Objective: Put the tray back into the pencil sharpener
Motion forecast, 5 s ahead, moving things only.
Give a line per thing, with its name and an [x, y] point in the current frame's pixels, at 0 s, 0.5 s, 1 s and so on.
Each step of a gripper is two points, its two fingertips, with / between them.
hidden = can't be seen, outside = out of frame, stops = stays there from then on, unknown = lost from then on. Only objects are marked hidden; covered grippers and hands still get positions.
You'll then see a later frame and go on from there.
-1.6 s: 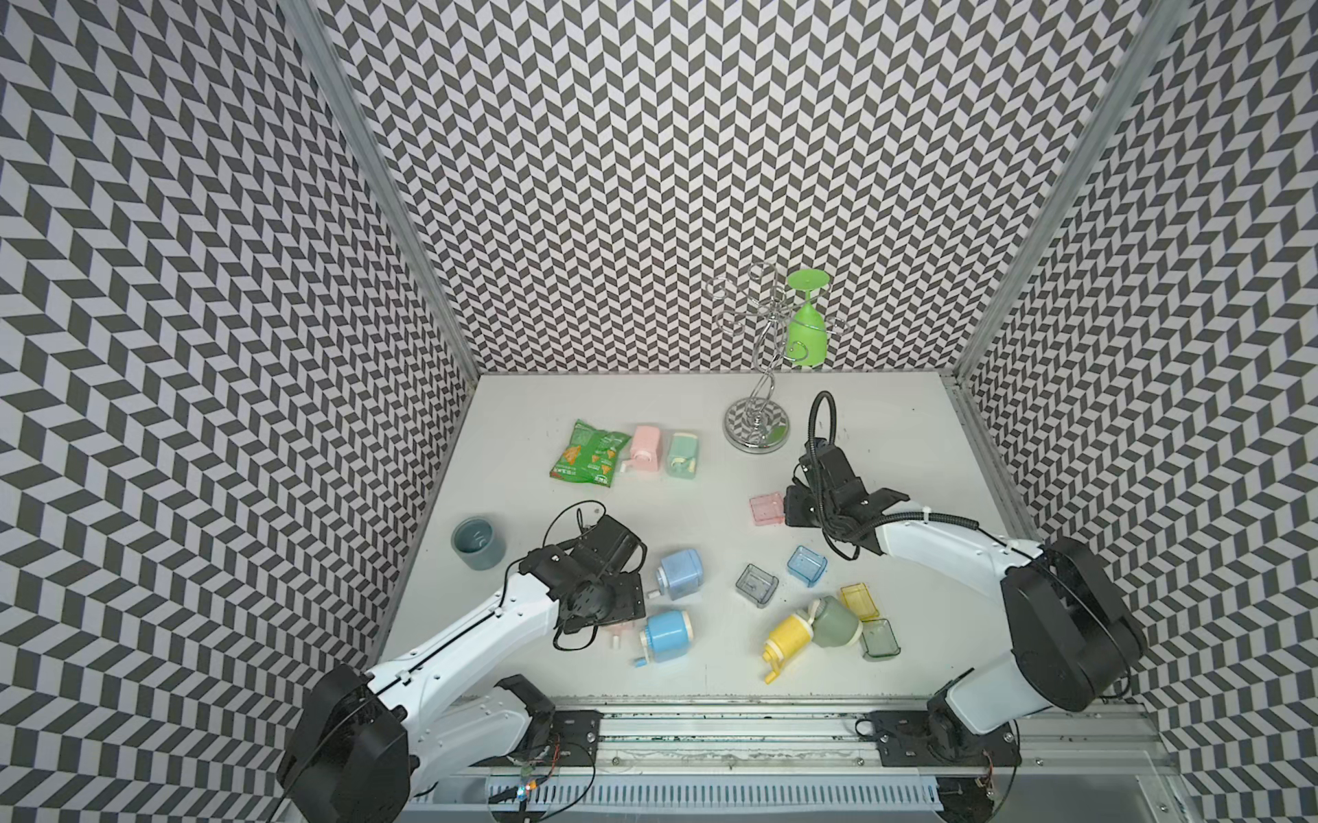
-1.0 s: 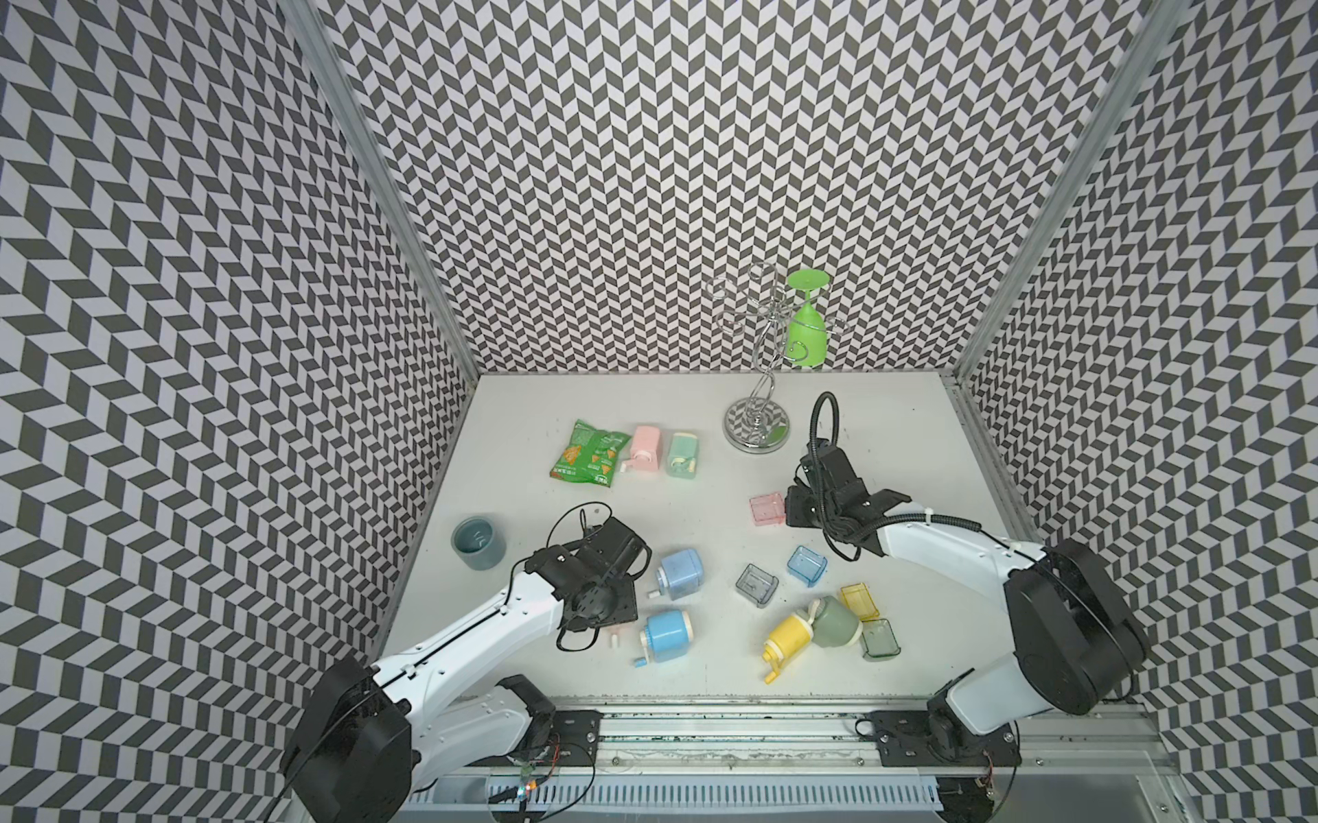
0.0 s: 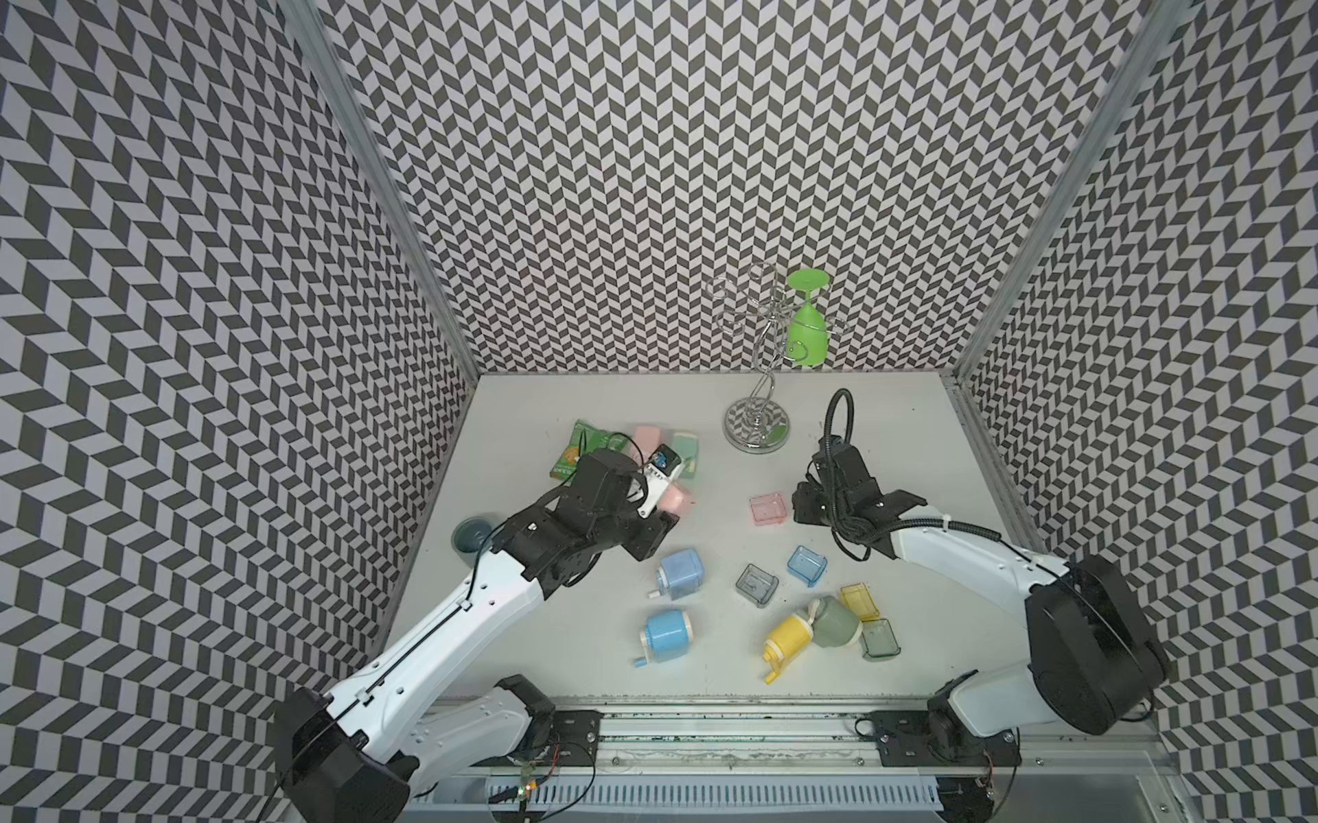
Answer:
pink pencil sharpener: [671, 500] [701, 499] [728, 498] [734, 499] stops
left gripper: [675, 521]/[659, 488] [703, 517]/[693, 484] [728, 514]/[724, 481] [736, 513]/[732, 482] stops
right gripper: [795, 514]/[795, 498] [796, 508]/[795, 496] [795, 502]/[793, 494] [781, 504]/[779, 496] [776, 506]/[773, 498] stops

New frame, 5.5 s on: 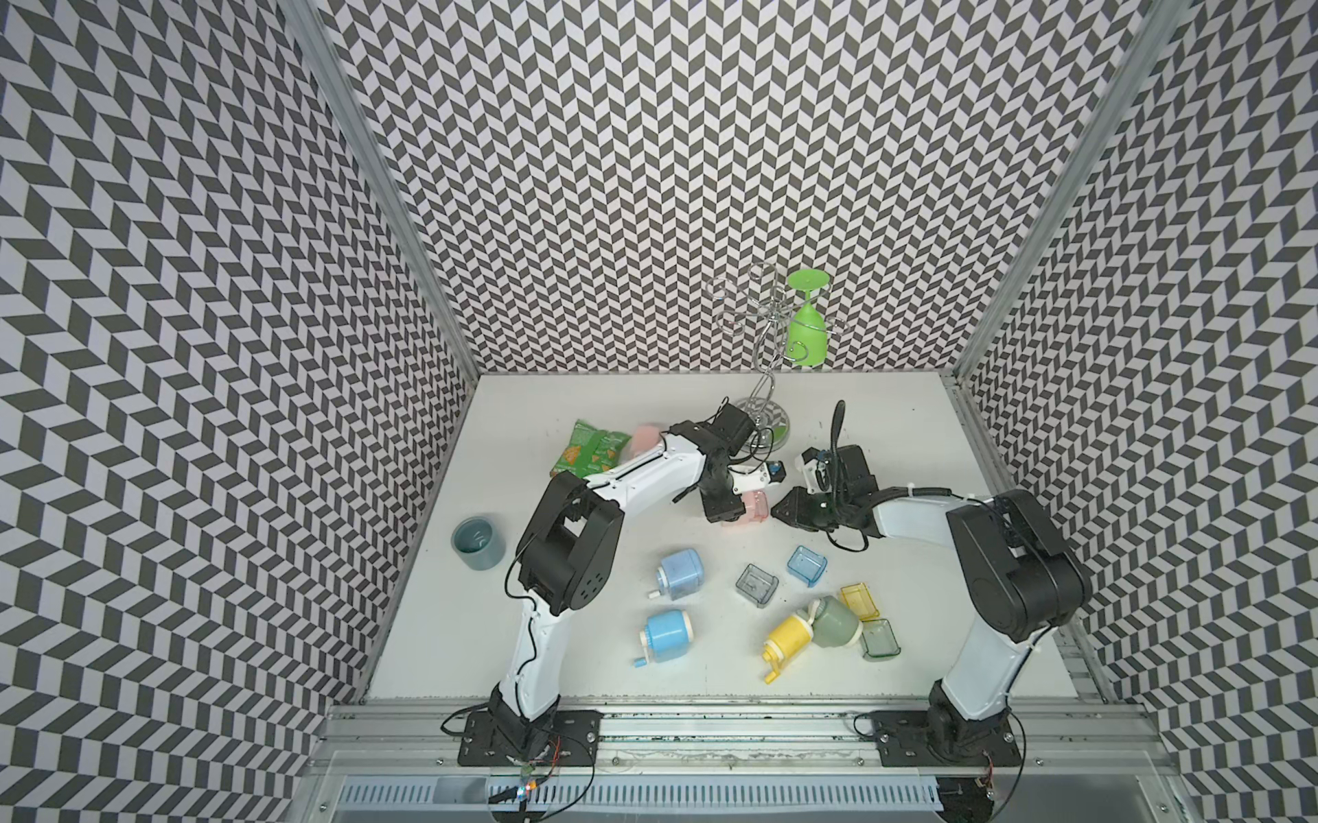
pink pencil sharpener: [737, 504] [737, 502] [737, 502] [741, 496] [736, 465] [728, 488] stops
left gripper: [743, 516]/[735, 486] [741, 514]/[735, 484] [741, 514]/[735, 484] [748, 506]/[729, 481] [749, 481]/[723, 464] [746, 495]/[715, 482] [745, 496]/[715, 484] [751, 496]/[709, 484] [754, 493]/[706, 481] stops
right gripper: [772, 514]/[770, 508] [756, 514]/[756, 508] [754, 514]/[754, 508] [793, 479]/[791, 473] [806, 483]/[806, 475] stops

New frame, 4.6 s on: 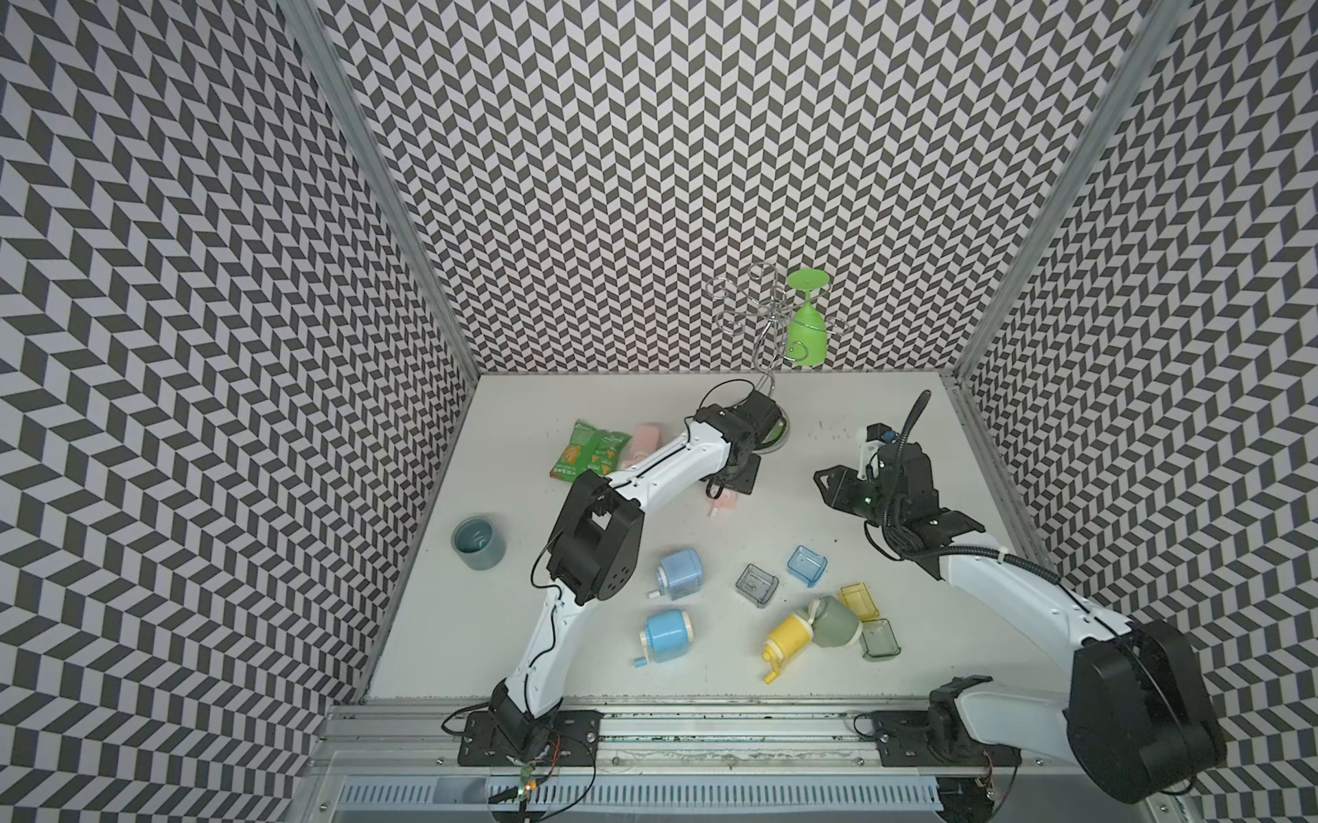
pink pencil sharpener: [725, 490] [726, 480] [727, 471] stops
clear blue tray: [807, 564] [807, 564] [807, 564] [807, 564] [807, 564] [807, 564] [807, 564] [805, 564] [791, 547] [760, 525] [758, 525]
left gripper: [750, 492]/[706, 481] [750, 481]/[707, 473] [750, 471]/[708, 464] [751, 460]/[708, 453] [739, 450]/[699, 442] [716, 467]/[681, 445] [692, 502]/[663, 457] [692, 527]/[663, 484] [690, 525]/[661, 484] [688, 535]/[659, 494] [694, 582]/[675, 545]
right gripper: [816, 479]/[816, 473] [816, 479]/[816, 473] [816, 479]/[816, 473] [817, 478]/[817, 472] [821, 477]/[820, 470] [819, 508]/[817, 495] [811, 560]/[809, 539] [816, 572]/[813, 558] [797, 551]/[797, 541] [766, 527]/[766, 516] [774, 529]/[774, 510]

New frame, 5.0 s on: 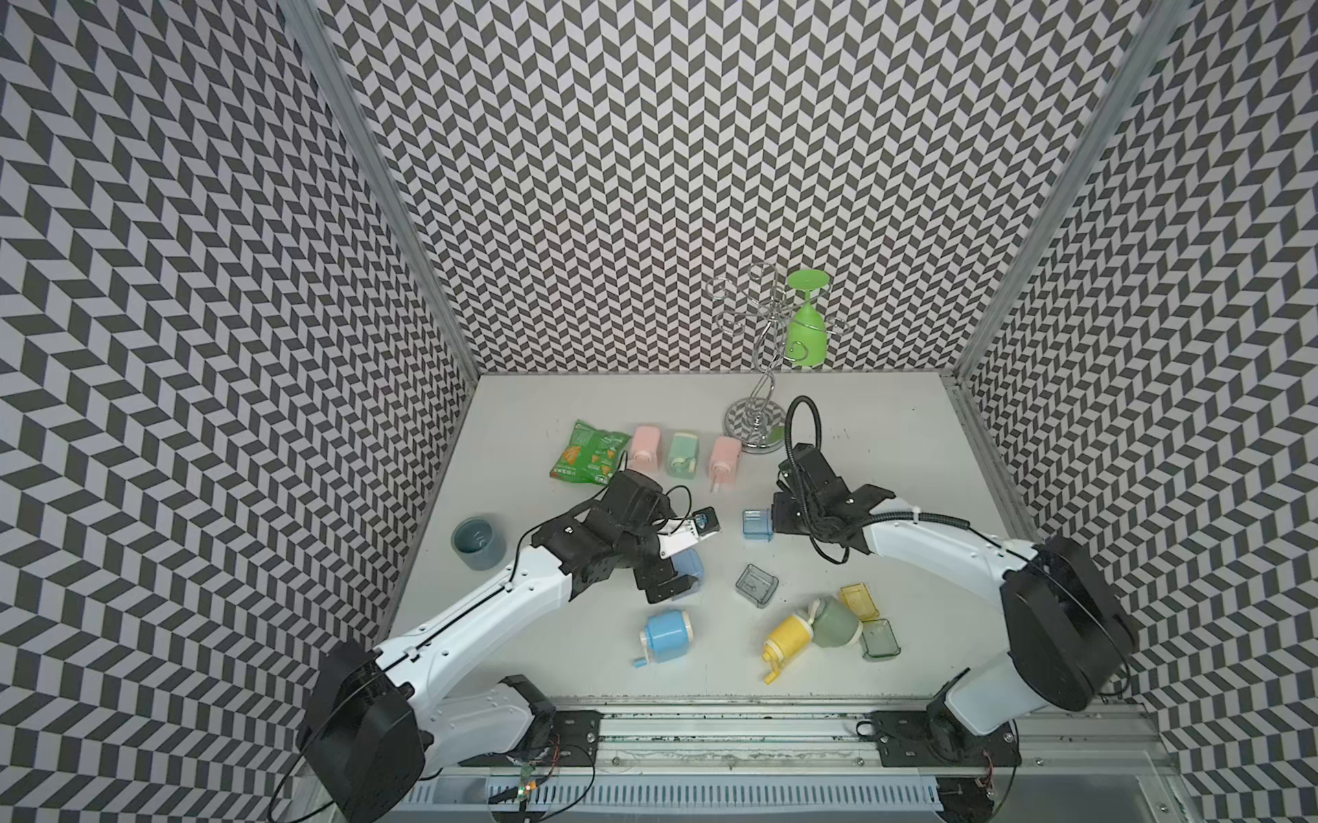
periwinkle pencil sharpener: [680, 574] [680, 574] [680, 574] [679, 572] [679, 567] [691, 545] [695, 533] stops
left gripper: [694, 582]/[675, 545] [691, 589]/[675, 550] [687, 589]/[674, 553] [684, 586]/[671, 553] [683, 581]/[671, 548] [695, 554]/[684, 524] [709, 539]/[693, 513] [709, 546]/[689, 516] [704, 548]/[684, 518] [696, 546]/[679, 517] [686, 547]/[673, 518]
right gripper: [774, 529]/[774, 510] [791, 541]/[791, 522] [795, 543]/[795, 525] [795, 541]/[795, 523] [794, 541]/[794, 522] [786, 536]/[786, 520] [783, 533]/[783, 516] [783, 533]/[783, 516] [781, 533]/[781, 516] [769, 549]/[764, 533] [756, 578]/[745, 562]

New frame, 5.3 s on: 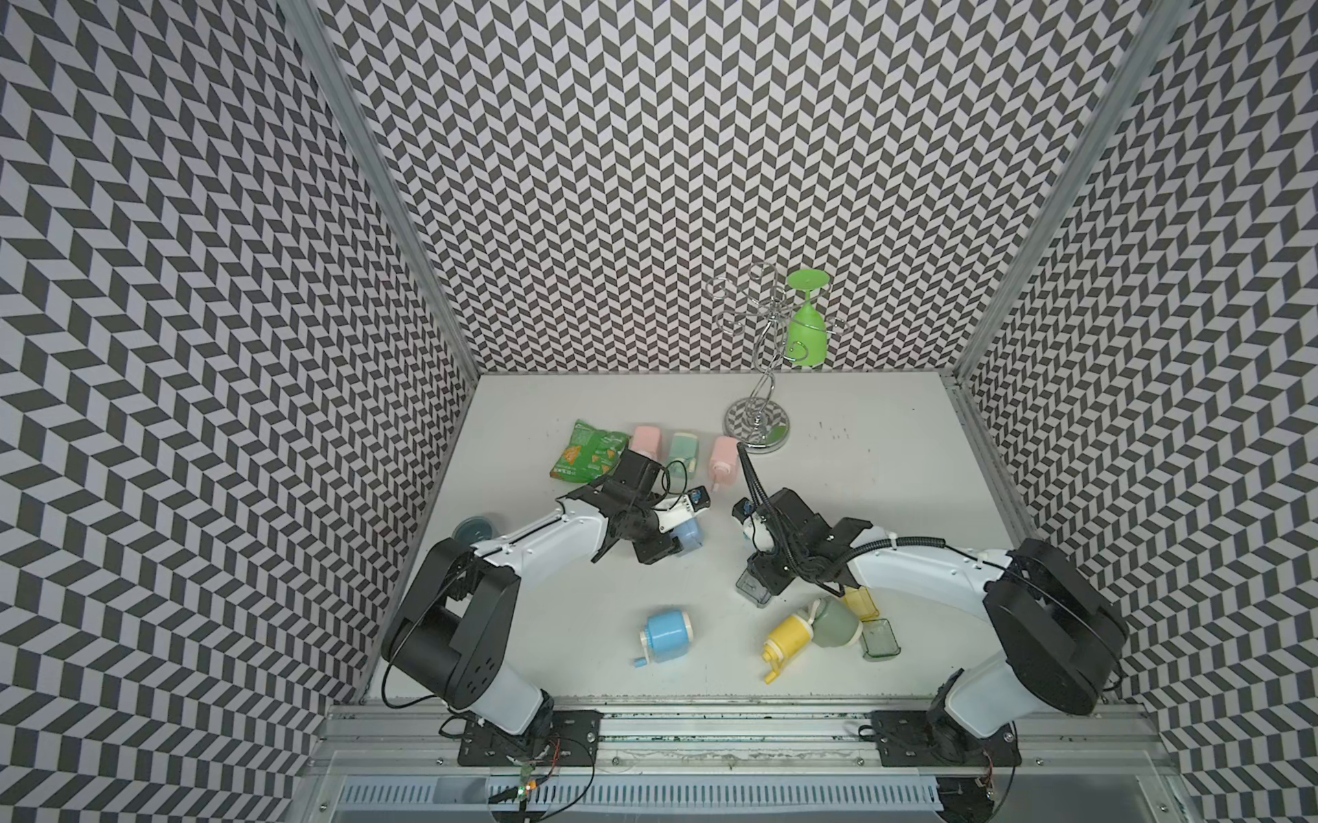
clear grey tray: [756, 584] [756, 584] [748, 556] [744, 544] [743, 543] [743, 543] [738, 543] [734, 542] [727, 541] stops
right gripper: [760, 584]/[748, 568] [760, 584]/[752, 574] [750, 558]/[741, 548] [752, 545]/[740, 530] [753, 549]/[745, 532] [751, 553]/[747, 541] [747, 551]/[745, 541] stops

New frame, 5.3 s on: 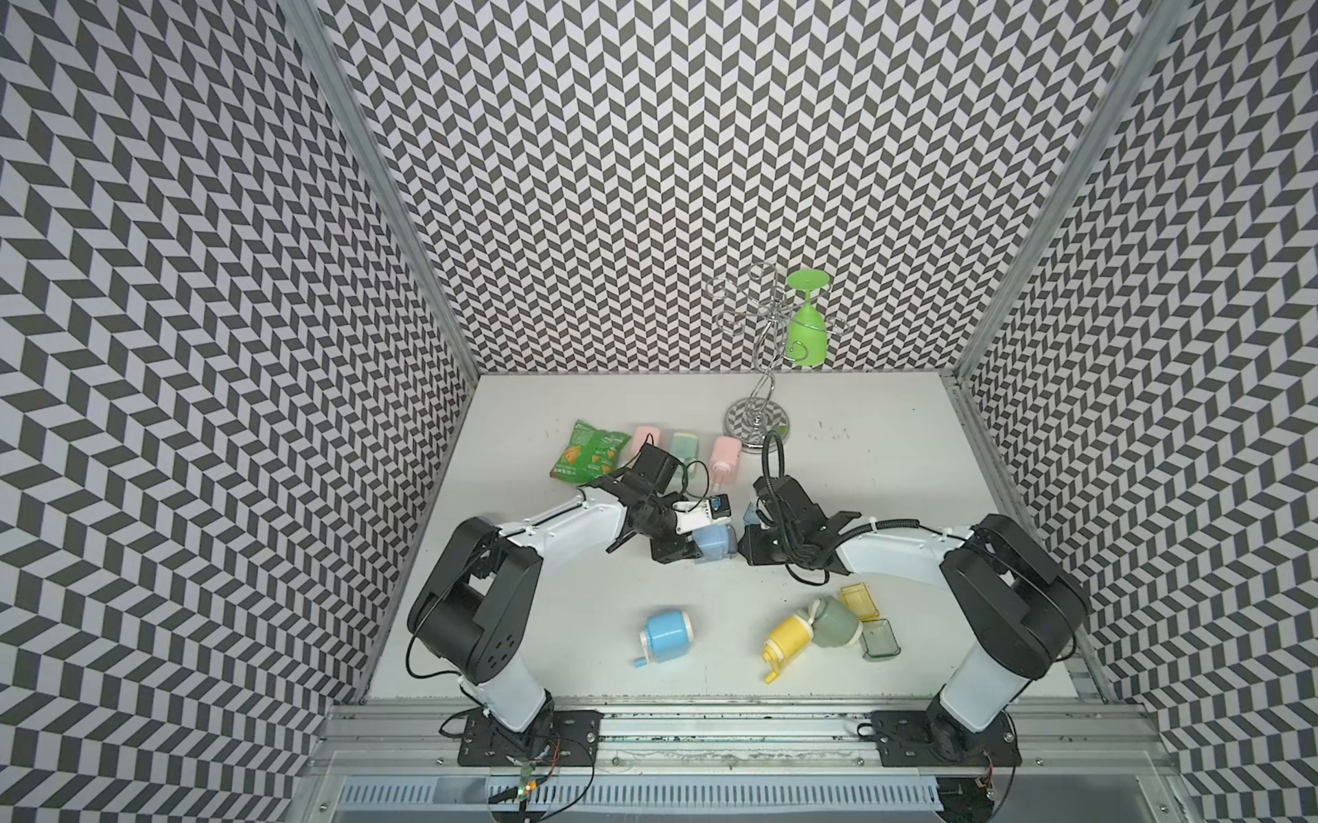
periwinkle pencil sharpener: [708, 539] [706, 539] [704, 538] [704, 536] [679, 512] [647, 494] [630, 496] stops
left gripper: [702, 553]/[694, 523] [702, 555]/[693, 523] [704, 556]/[692, 524] [706, 551]/[691, 521] [683, 528]/[664, 503] [656, 509]/[629, 494] [645, 507]/[613, 500] [644, 498]/[609, 493] [643, 481]/[603, 477] [670, 540]/[640, 501] [673, 619]/[655, 578]
right gripper: [739, 551]/[737, 543] [730, 551]/[728, 543] [736, 548]/[734, 540] [750, 543]/[748, 535] [754, 543]/[752, 535] [756, 542]/[754, 534] [756, 540]/[754, 532] [758, 538]/[756, 530] [762, 537]/[760, 529] [770, 521]/[766, 510] [778, 521]/[774, 510]

